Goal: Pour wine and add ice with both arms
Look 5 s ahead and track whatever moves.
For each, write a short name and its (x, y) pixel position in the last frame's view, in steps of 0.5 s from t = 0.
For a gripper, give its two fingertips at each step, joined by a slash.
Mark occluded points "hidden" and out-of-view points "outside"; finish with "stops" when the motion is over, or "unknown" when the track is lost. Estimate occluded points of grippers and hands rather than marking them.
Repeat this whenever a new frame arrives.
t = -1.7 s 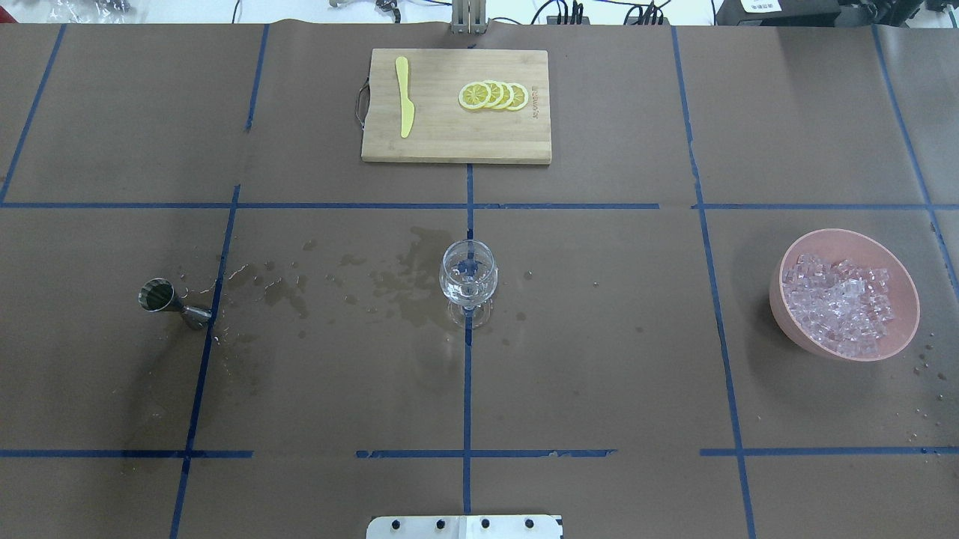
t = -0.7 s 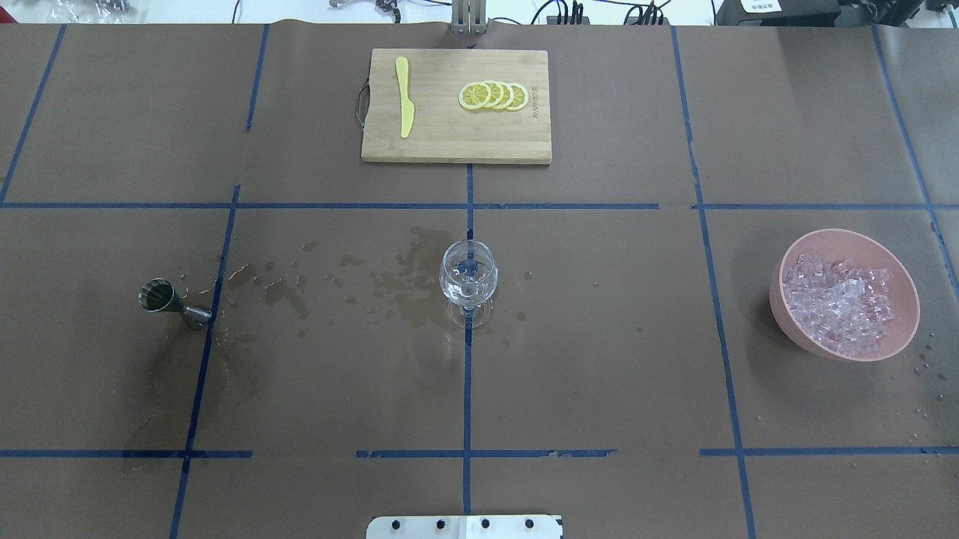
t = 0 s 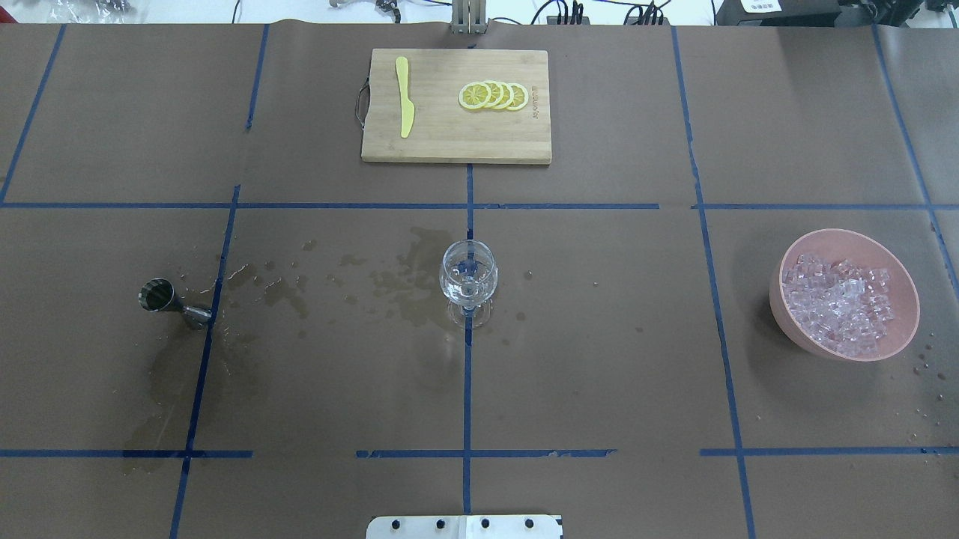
robot's left gripper: outside outside/(17, 127) outside/(19, 195) outside/(44, 254) (46, 293)/(111, 292) (91, 330)/(155, 322) (86, 337)/(153, 328) (107, 345)/(172, 336) (136, 337)/(197, 330) (146, 329)/(204, 322) (152, 322)/(207, 316)

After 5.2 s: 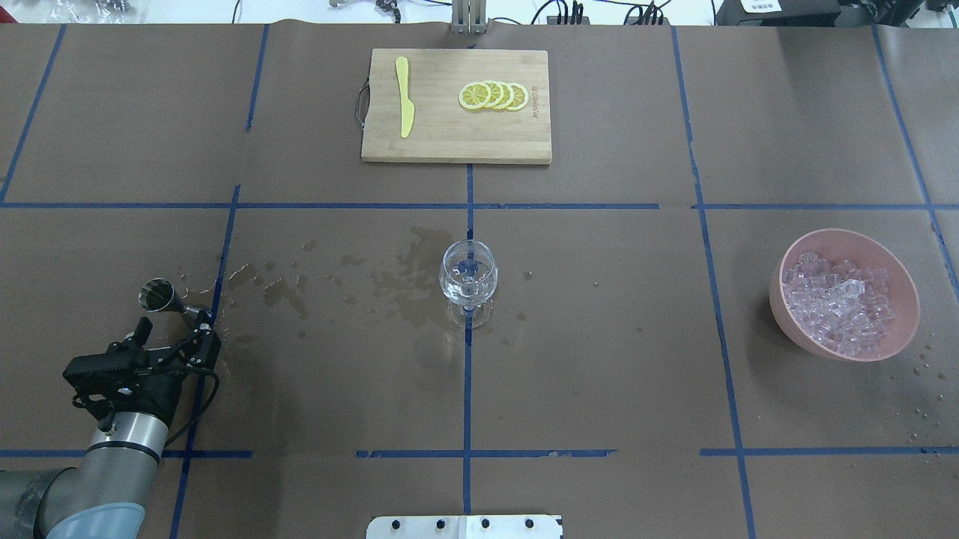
steel jigger: (175, 305) (175, 305) (175, 305) (175, 305) (175, 304) (175, 297) (174, 289) (178, 257) (191, 219) (235, 188) (291, 176)
robot's left gripper: (152, 318)/(205, 312) (157, 308)/(207, 301) (165, 299)/(209, 293) (168, 292)/(200, 287) (173, 291)/(200, 287) (181, 289)/(196, 287) (180, 276)/(193, 274) (181, 245)/(195, 243) (199, 202)/(213, 201) (249, 173)/(264, 173) (303, 163)/(318, 164)

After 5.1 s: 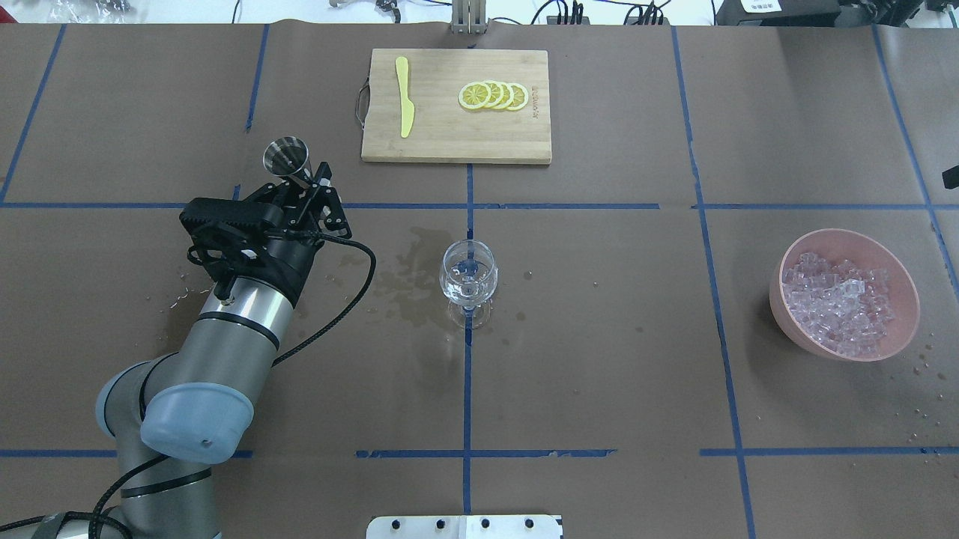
steel jigger: (303, 175) (323, 174) (353, 186) (383, 204) (399, 238) (407, 241) (414, 240) (413, 231) (408, 221) (402, 213) (397, 208)
robot's left gripper: (311, 163)/(327, 164) (328, 160)/(345, 163) (351, 169)/(367, 174) (380, 190)/(396, 195) (396, 224)/(410, 231) (410, 228)/(423, 236) (411, 222)/(423, 232) (405, 206)/(415, 217) (402, 196)/(410, 208) (400, 186)/(407, 198) (393, 180)/(398, 192)
robot's right gripper: (947, 182)/outside (942, 179)/outside (923, 179)/outside (921, 180)/outside stops

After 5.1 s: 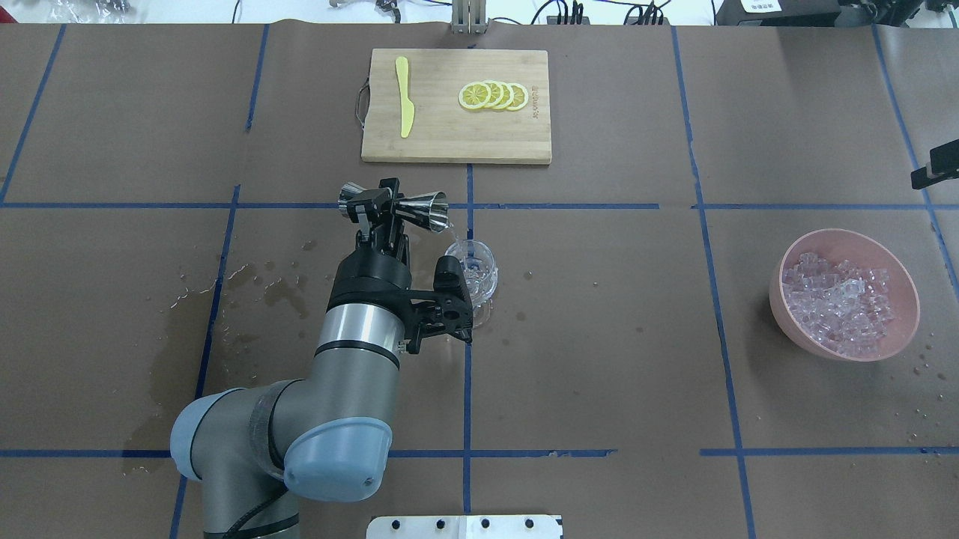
steel jigger: (396, 207) (395, 211) (399, 217) (402, 215) (398, 208) (388, 201) (356, 202) (292, 215) (231, 223) (205, 222) (194, 226)
robot's left gripper: (392, 179)/(397, 191) (393, 182)/(396, 195) (397, 190)/(399, 202) (402, 187)/(405, 199) (396, 179)/(403, 192) (384, 172)/(395, 184) (350, 179)/(363, 190) (291, 195)/(306, 205) (229, 203)/(247, 211) (204, 207)/(222, 213) (194, 212)/(211, 219)
robot's right gripper: (916, 182)/outside (915, 182)/outside (915, 182)/outside (915, 182)/outside (914, 181)/outside (914, 179)/outside (913, 179)/outside (896, 189)/outside (861, 228)/(924, 227) (850, 260)/(909, 254) (838, 279)/(894, 272)

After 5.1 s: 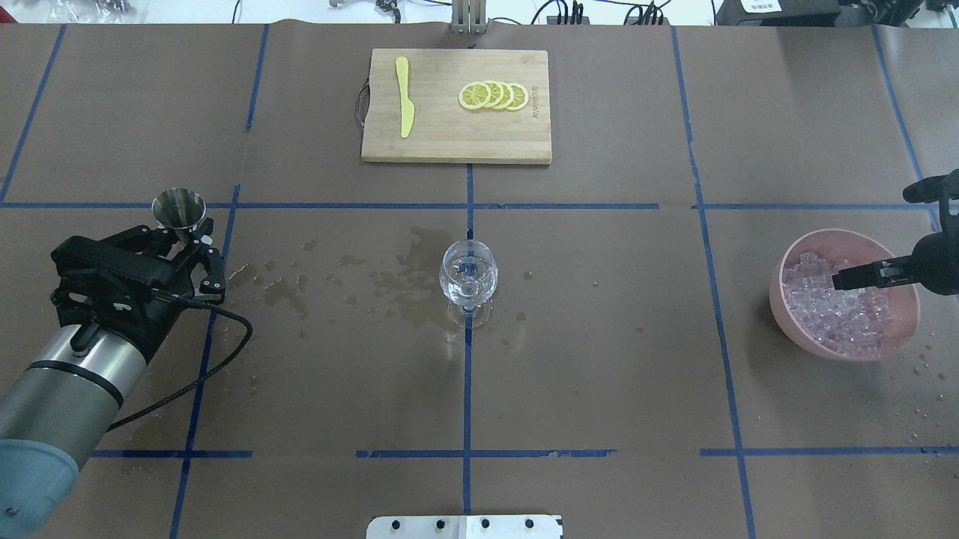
steel jigger: (192, 228) (192, 229) (192, 231) (193, 232) (193, 234) (194, 234) (196, 235) (198, 241) (191, 254) (172, 269) (156, 282)
clear ice cube: (839, 292) (839, 292) (839, 292) (839, 292) (839, 292) (840, 292) (844, 292) (854, 285) (865, 271) (858, 259) (843, 249)
robot's left gripper: (193, 214)/(210, 220) (192, 217)/(209, 222) (192, 217)/(209, 223) (192, 218)/(209, 223) (193, 220)/(210, 225) (193, 220)/(210, 225) (195, 220)/(212, 226) (200, 226)/(217, 231) (201, 242)/(216, 244) (177, 262)/(191, 263) (166, 271)/(180, 272)
robot's right gripper: (836, 282)/(892, 274) (828, 289)/(879, 281) (828, 291)/(873, 284) (829, 291)/(869, 286) (836, 293)/(863, 289) (838, 294)/(862, 291) (843, 292)/(858, 290) (855, 288)/(869, 286) (867, 270)/(882, 269) (858, 260)/(873, 259) (839, 248)/(854, 249)

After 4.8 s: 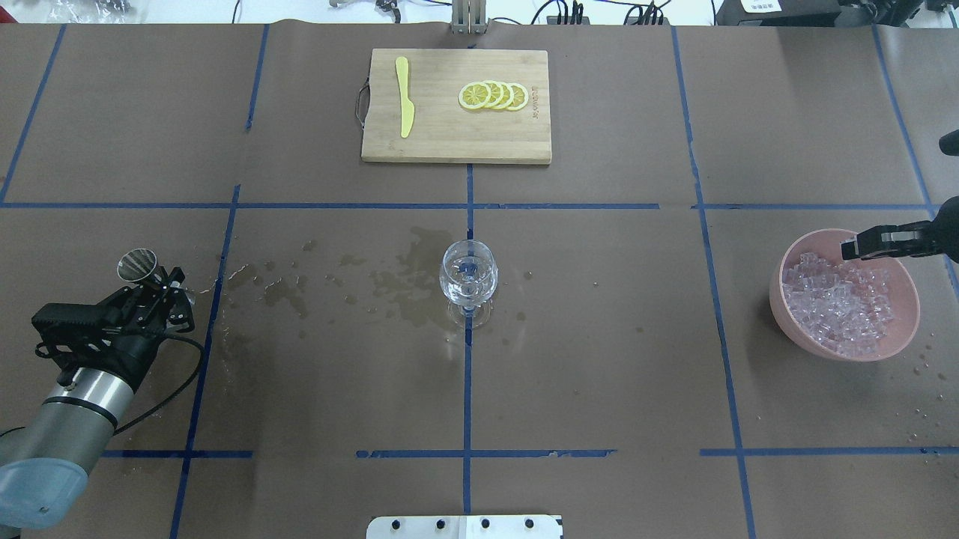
steel jigger: (156, 280) (157, 286) (161, 293) (169, 302) (176, 308) stops
clear ice cube: (845, 250) (839, 246) (835, 244) (833, 244) (833, 244) (833, 244) (833, 244) (823, 242) (798, 235) (772, 229) (755, 225)
robot's left gripper: (168, 269)/(181, 269) (167, 275)/(181, 275) (171, 282)/(185, 283) (178, 291)/(193, 293) (178, 297)/(200, 299) (173, 300)/(211, 303) (173, 310)/(228, 315) (157, 326)/(214, 334) (151, 351)/(208, 363) (140, 378)/(199, 391) (118, 407)/(179, 421)
robot's right gripper: (844, 251)/(858, 252) (836, 246)/(851, 247) (834, 247)/(849, 247) (833, 247)/(848, 248) (833, 247)/(848, 248) (833, 248)/(847, 248) (833, 248)/(848, 249) (832, 248)/(847, 249) (829, 249)/(843, 249) (789, 240)/(803, 242) (731, 223)/(744, 227)

